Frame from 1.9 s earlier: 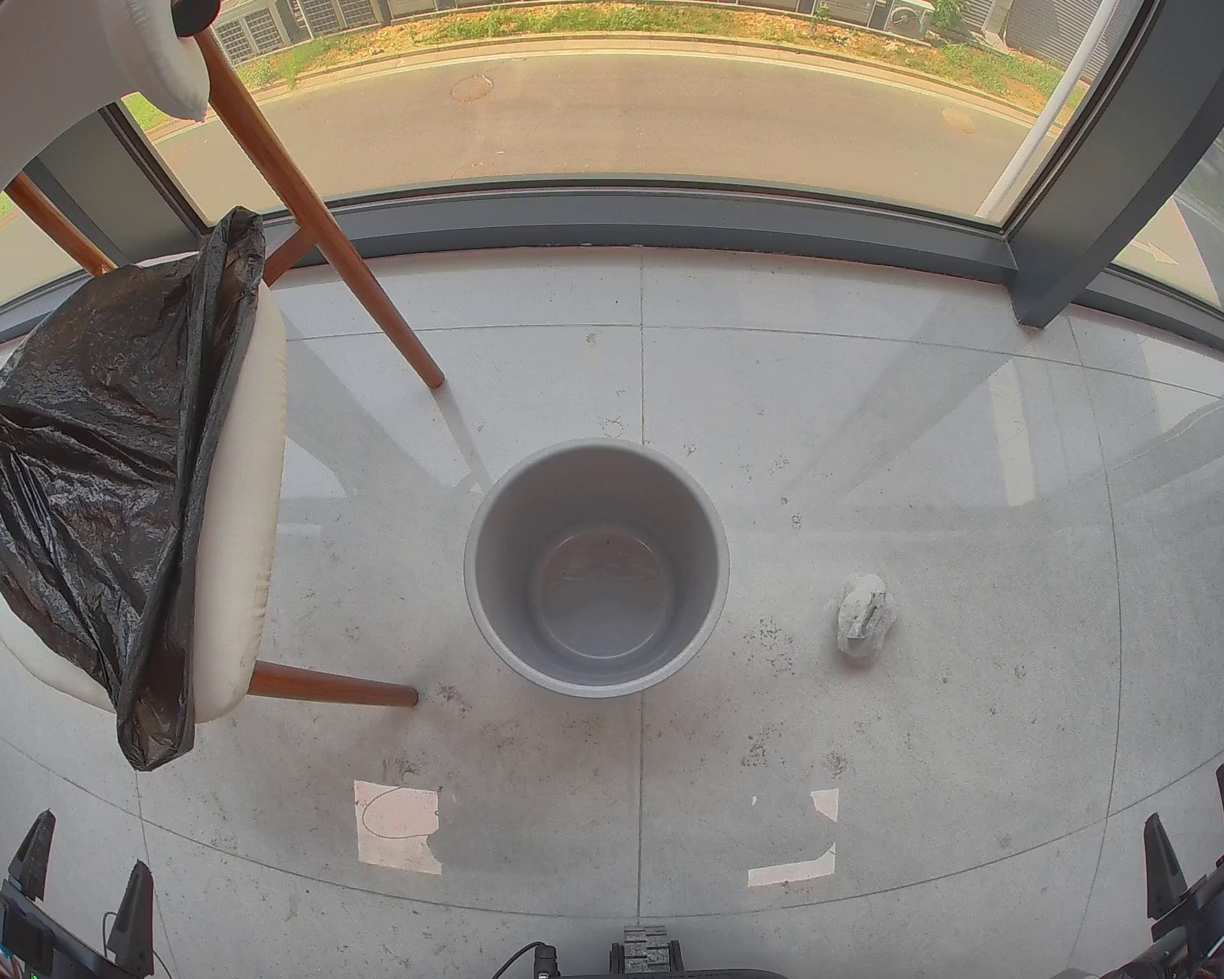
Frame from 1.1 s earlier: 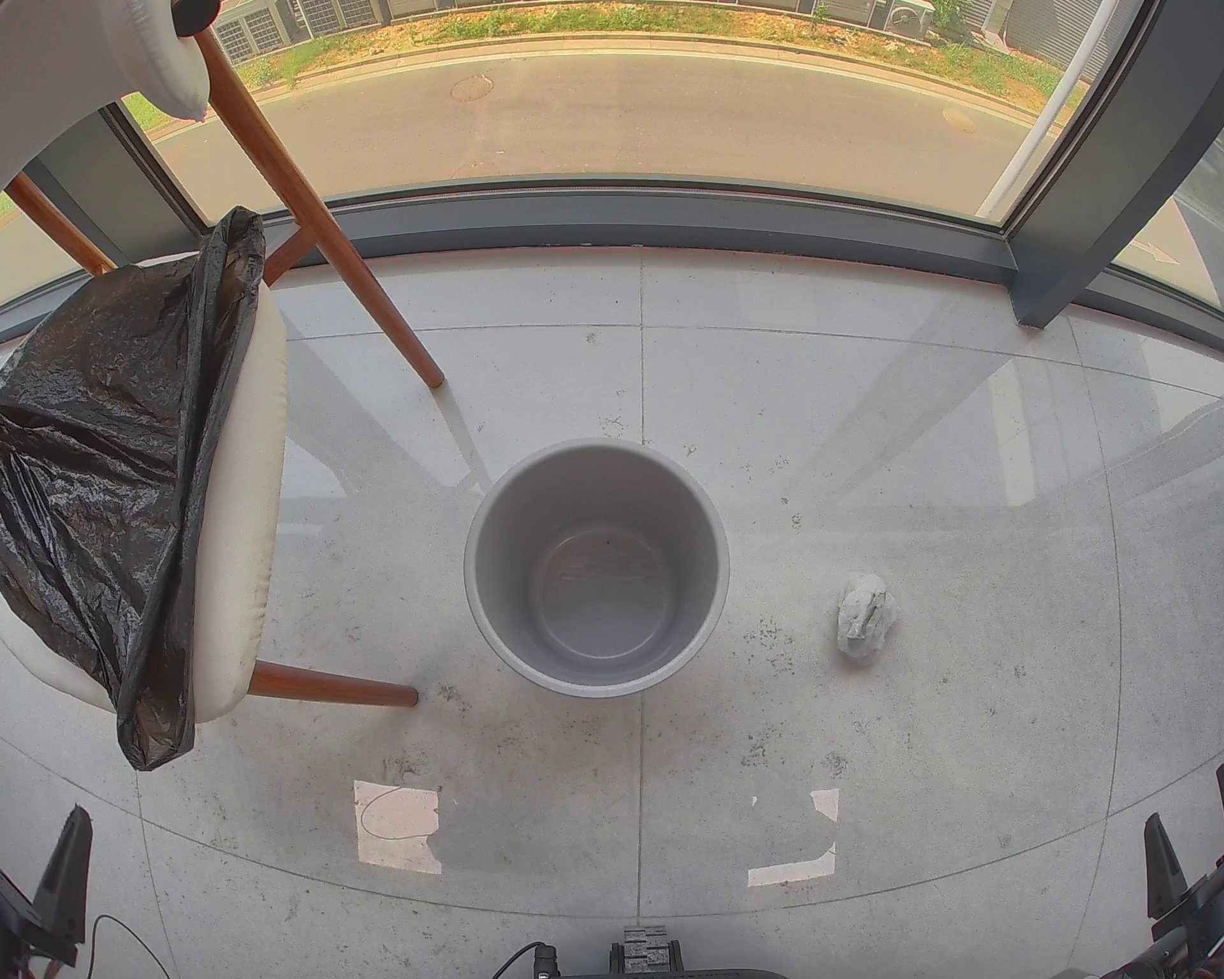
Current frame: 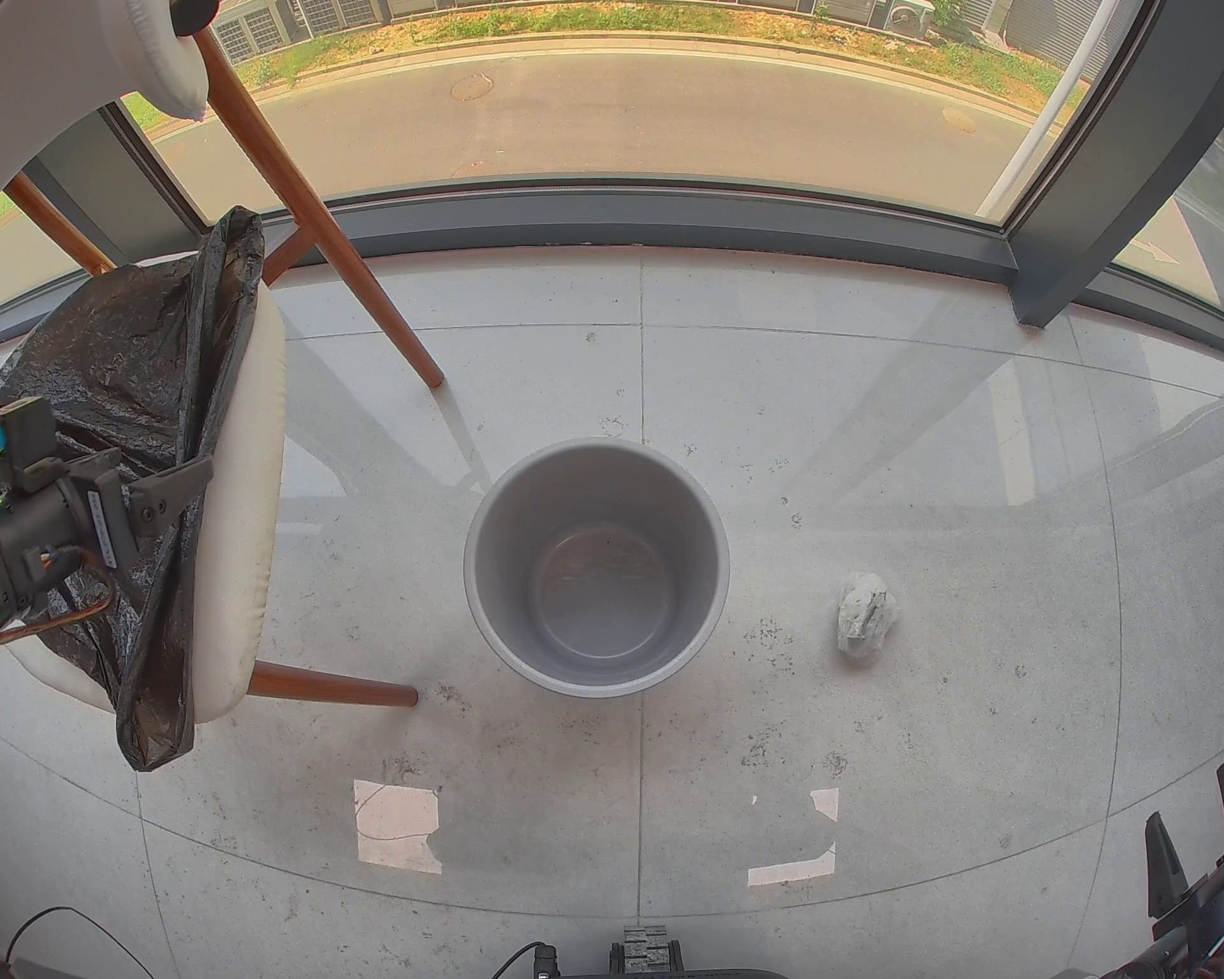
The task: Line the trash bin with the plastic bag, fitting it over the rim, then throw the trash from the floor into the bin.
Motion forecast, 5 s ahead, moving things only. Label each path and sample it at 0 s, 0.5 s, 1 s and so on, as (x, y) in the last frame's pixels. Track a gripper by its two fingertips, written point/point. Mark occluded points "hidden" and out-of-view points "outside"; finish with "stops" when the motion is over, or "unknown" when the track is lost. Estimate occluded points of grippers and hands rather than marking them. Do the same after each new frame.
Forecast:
black plastic bag: (119, 459) (123, 461) (117, 456) (133, 476) (207, 496) (289, 522) (355, 549) (459, 570) (602, 641) (555, 631) (558, 589)
robot's left gripper: (121, 457)/(208, 463) (173, 438)/(234, 439) (195, 434)/(201, 434) (178, 508)/(183, 510) (219, 562)/(224, 566) (360, 681)/(364, 689) (409, 703)/(413, 712) (517, 756)/(522, 766) (616, 717)/(621, 726) (533, 648)/(538, 655) (554, 586)/(559, 593)
robot's right gripper: (1154, 815)/(1219, 772) (1154, 815)/(1219, 772) (1155, 815)/(1219, 772) (1154, 815)/(1219, 772) (1154, 815)/(1219, 772) (1149, 821)/(1215, 773) (1201, 764)/outside (1179, 506)/(1170, 528) (1059, 485)/(1083, 517) (1003, 484)/(1038, 515) (840, 454)/(910, 497)

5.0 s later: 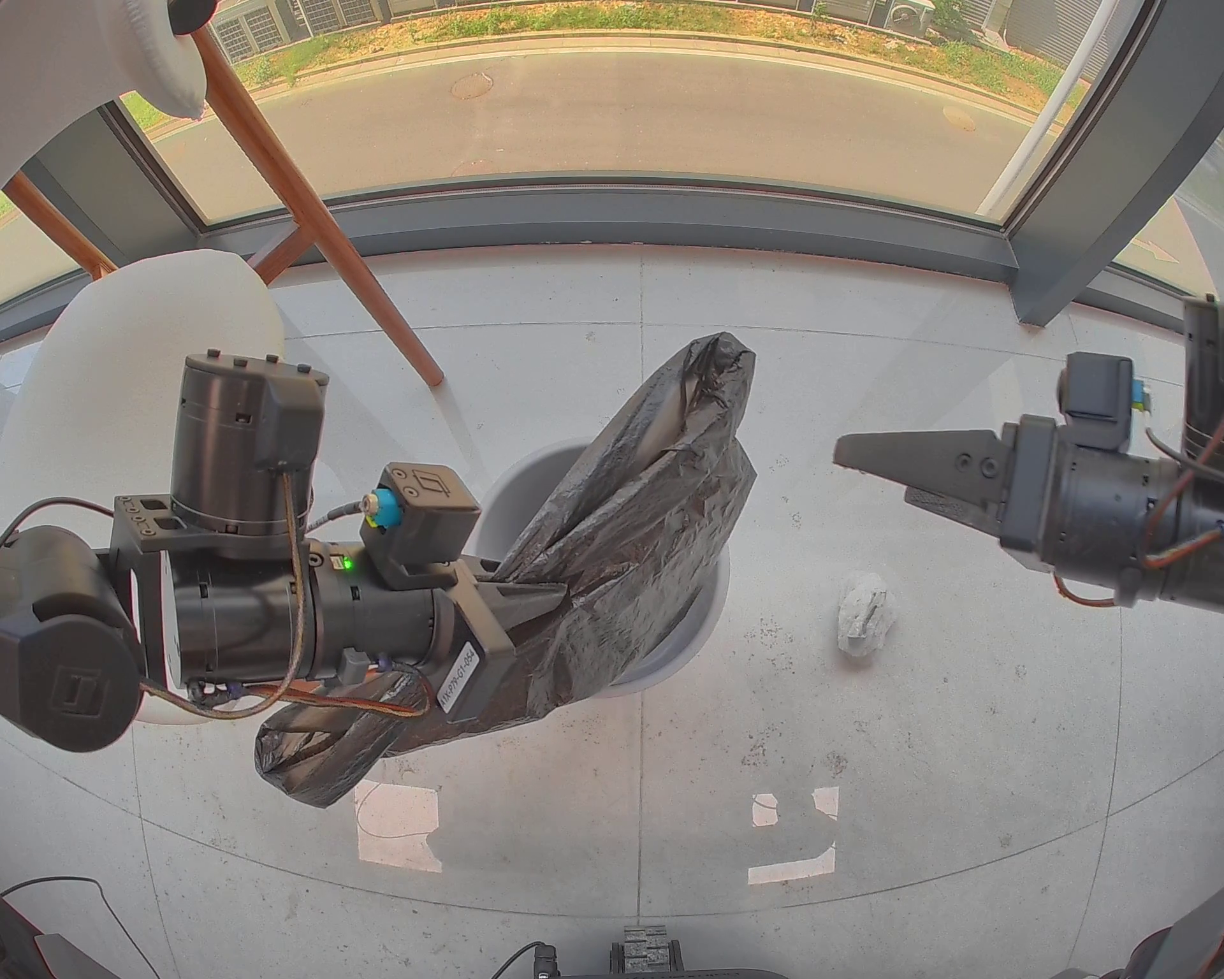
black plastic bag: (558, 589) (541, 570) (541, 574) (555, 577) (555, 573) (563, 572) (585, 578) (607, 585) (616, 587) (612, 589) (607, 592)
robot's left gripper: (554, 586)/(559, 593) (543, 567)/(548, 573) (532, 579)/(538, 585) (530, 569)/(535, 576) (535, 570)/(541, 577) (567, 547)/(573, 552) (597, 566)/(603, 572) (572, 554)/(667, 627) (557, 538)/(657, 599) (545, 557)/(641, 616) (590, 594)/(599, 599)
robot's right gripper: (840, 454)/(910, 497) (683, 425)/(789, 468) (641, 415)/(754, 455) (638, 464)/(755, 495) (687, 485)/(701, 488) (700, 468)/(706, 468) (715, 492)/(721, 492) (723, 503)/(728, 503) (724, 506)/(730, 506) (724, 475)/(730, 476) (730, 494)/(735, 494)

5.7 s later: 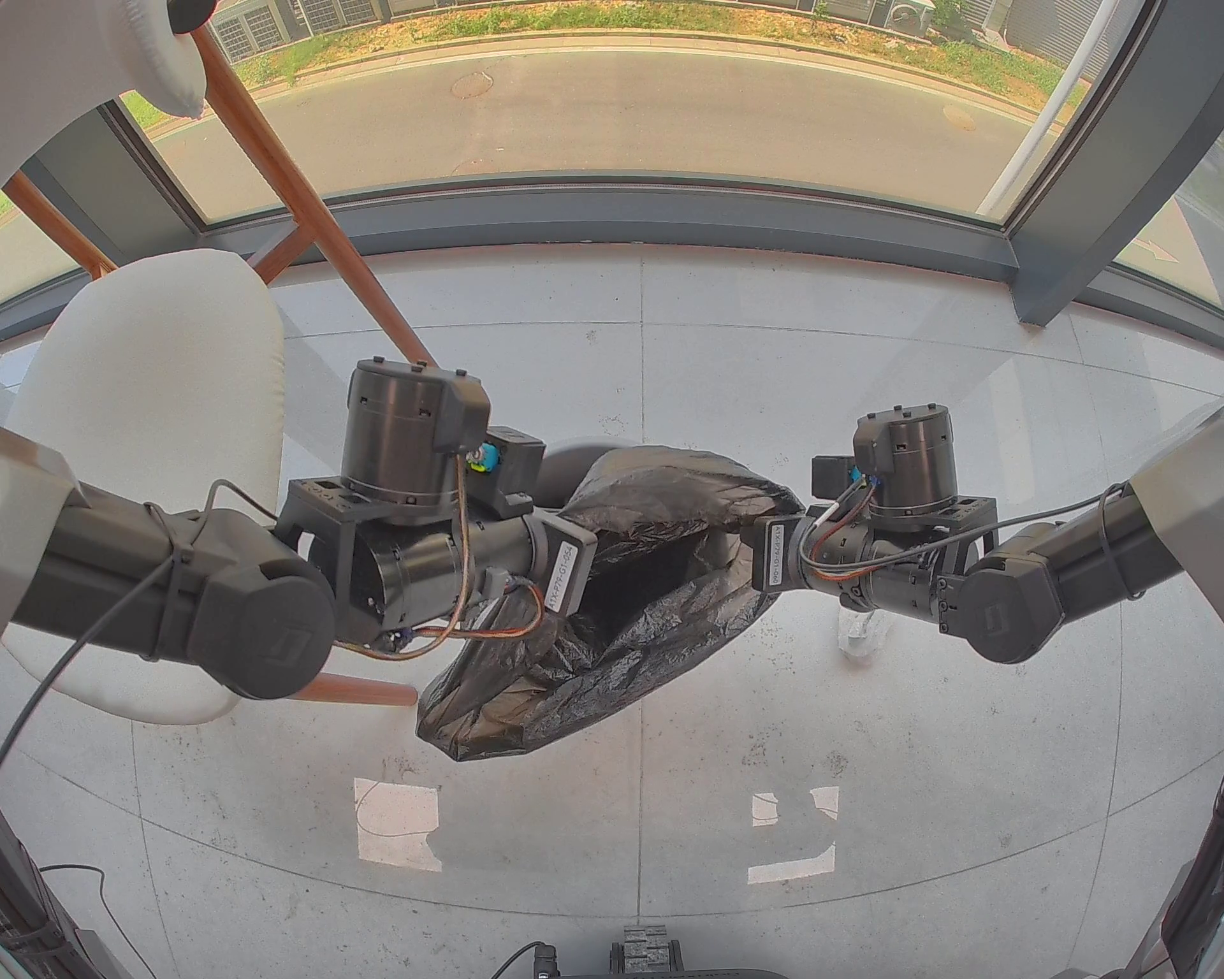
black plastic bag: (599, 597) (597, 549) (604, 537) (604, 526) (604, 527) (606, 531) (611, 538) (618, 545) (610, 544) (601, 543) (602, 569)
robot's left gripper: (573, 523)/(578, 526) (563, 427)/(568, 428) (561, 410)/(566, 412) (557, 398)/(561, 400) (551, 400)/(556, 401) (550, 405)/(554, 407) (535, 417)/(539, 419) (484, 434)/(488, 436) (454, 447)/(458, 450) (437, 465)/(441, 467) (416, 453)/(472, 486)
robot's right gripper: (745, 535)/(750, 534) (740, 512)/(744, 511) (756, 477)/(763, 475) (701, 531)/(785, 539) (619, 567)/(709, 618) (595, 576)/(661, 612) (660, 614)/(665, 616) (737, 618)/(742, 620) (745, 607)/(769, 614) (725, 549)/(812, 583) (739, 513)/(827, 553)

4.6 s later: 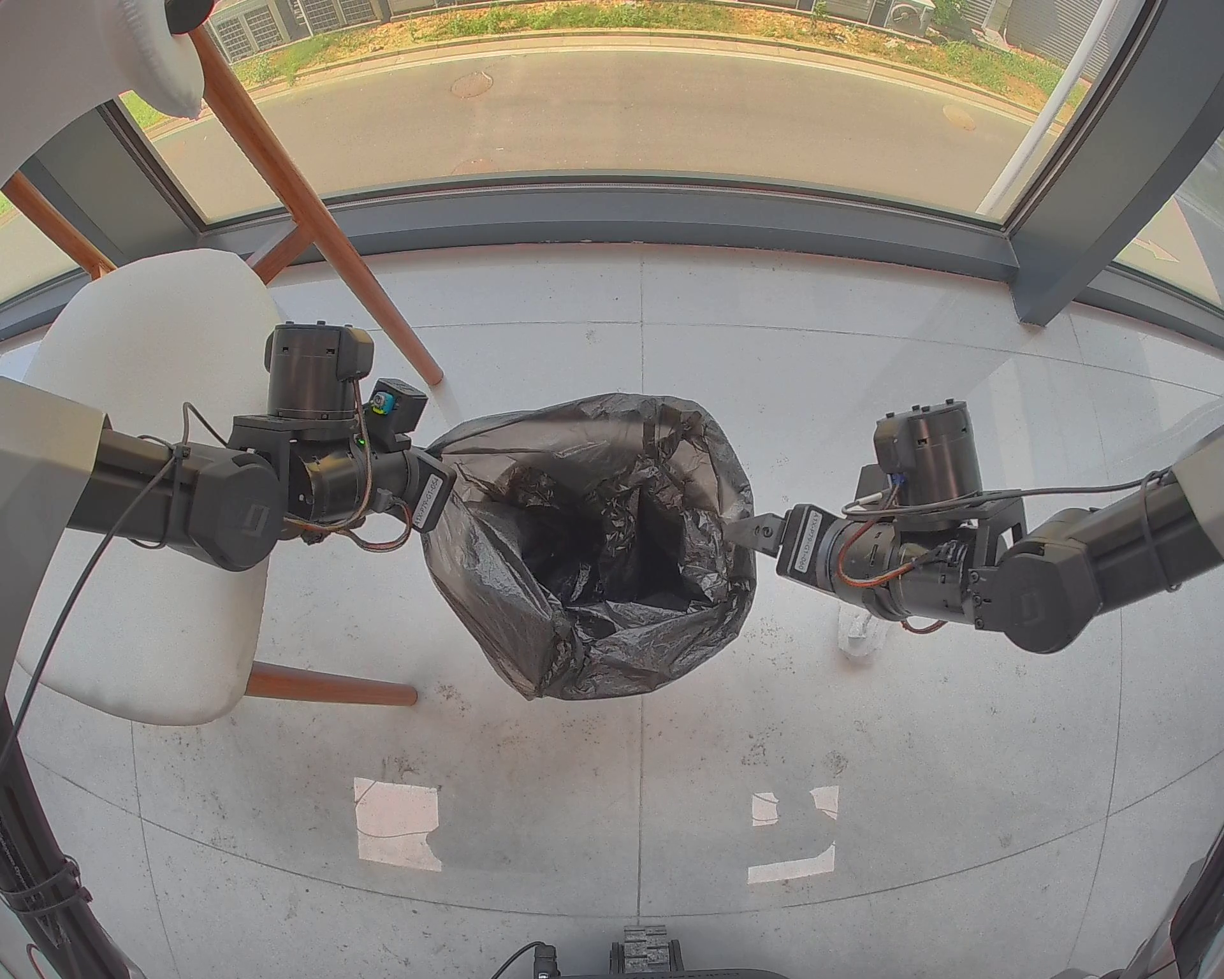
black plastic bag: (599, 543) (602, 576) stops
robot's left gripper: (433, 460)/(437, 462) (409, 447)/(490, 494) (418, 428)/(513, 488) (270, 430)/(380, 486) (38, 571)/(129, 600) (8, 746)/(92, 791) (40, 802)/(127, 852) (67, 823)/(155, 874) (61, 824)/(147, 868) stops
robot's right gripper: (730, 536)/(817, 572) (740, 512)/(828, 551) (752, 480)/(839, 512) (923, 468)/(1000, 496) (1136, 524)/(1187, 549) (1172, 716)/outside (1130, 629)/(1187, 622) (994, 569)/(1063, 573) (887, 581)/(953, 586) (836, 586)/(902, 598) (843, 596)/(871, 601)

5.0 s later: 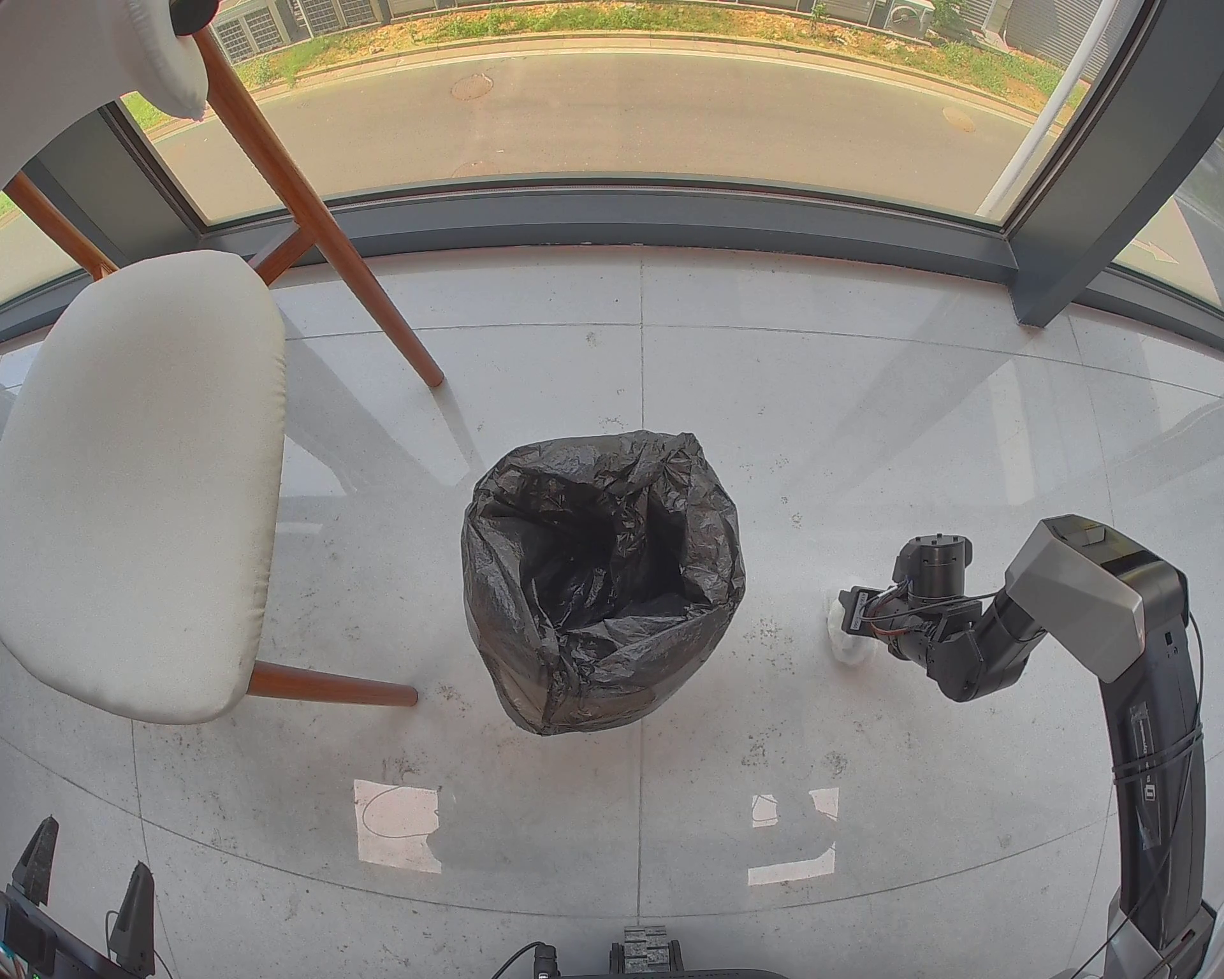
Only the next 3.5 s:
crumpled white trash: (853, 623) (885, 589) (916, 482) (782, 427) (638, 474) (609, 560) stops
robot's right gripper: (843, 596)/(871, 601) (891, 566)/(895, 567) (945, 437)/(950, 439) (789, 358)/(795, 359) (637, 418)/(644, 418) (572, 468)/(676, 464) (915, 372)/(991, 400) (1172, 547)/(1221, 560)

